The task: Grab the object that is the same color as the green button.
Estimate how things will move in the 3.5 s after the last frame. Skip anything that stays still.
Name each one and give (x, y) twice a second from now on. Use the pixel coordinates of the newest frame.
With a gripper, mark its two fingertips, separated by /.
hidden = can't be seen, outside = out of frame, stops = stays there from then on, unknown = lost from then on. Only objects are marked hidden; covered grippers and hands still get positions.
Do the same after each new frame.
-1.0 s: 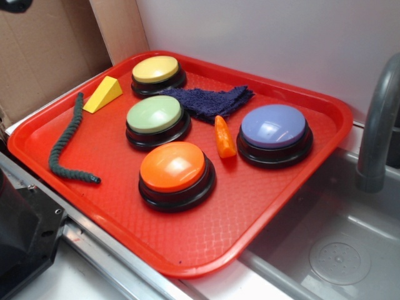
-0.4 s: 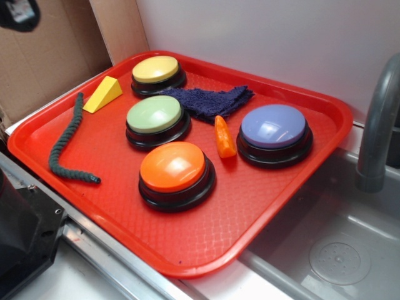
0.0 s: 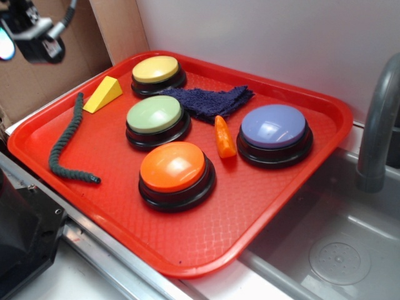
dark green rope: (62, 143) (62, 143) (62, 143) (62, 144) (64, 146) (57, 140) (45, 106) (60, 55)
robot's right gripper: (10, 59)/(51, 60) (28, 101)/(72, 101) (46, 130)/(86, 127) (62, 140)/(93, 138) (66, 139)/(81, 137) (62, 133)/(74, 132) (55, 70)/(67, 69) outside

